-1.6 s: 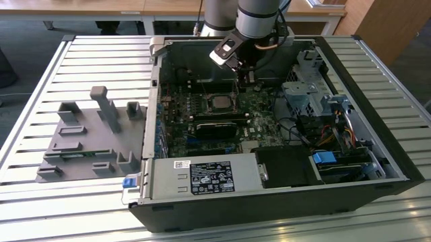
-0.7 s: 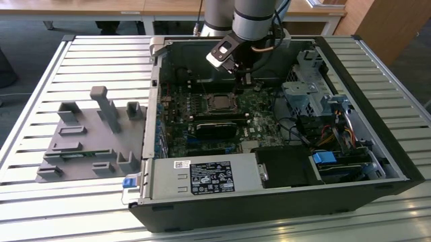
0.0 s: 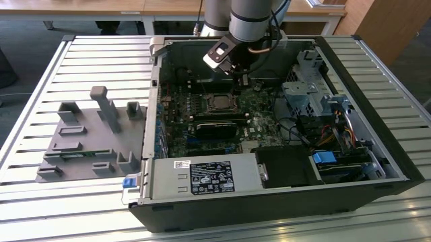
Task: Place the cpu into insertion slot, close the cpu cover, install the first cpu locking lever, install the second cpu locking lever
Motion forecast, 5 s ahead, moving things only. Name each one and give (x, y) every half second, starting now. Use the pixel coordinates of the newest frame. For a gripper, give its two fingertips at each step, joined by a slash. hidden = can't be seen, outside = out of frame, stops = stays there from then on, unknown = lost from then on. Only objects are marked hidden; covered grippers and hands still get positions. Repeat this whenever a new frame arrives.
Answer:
gripper: (235, 98)/(235, 98) (232, 98)/(232, 98) (229, 98)/(229, 98) stops

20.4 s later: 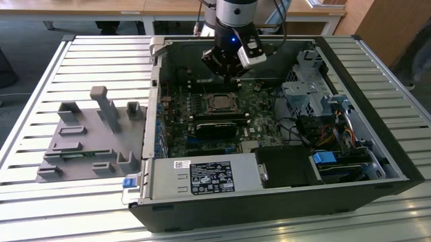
gripper: (225, 91)/(225, 91) (225, 91)/(225, 91) (225, 91)/(224, 91) (225, 91)/(224, 91) (225, 91)/(224, 91) (224, 91)/(224, 91) (220, 91)/(219, 91) (216, 91)/(215, 91) (211, 91)/(211, 91) stops

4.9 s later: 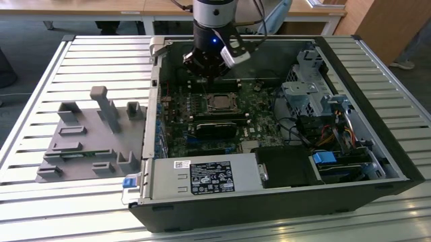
gripper: (209, 91)/(209, 91) (207, 92)/(207, 92) (204, 92)/(204, 92) (202, 92)/(202, 92) (201, 92)/(201, 92) (197, 92)/(197, 92) (194, 92)/(194, 92) (194, 91)/(194, 91) stops

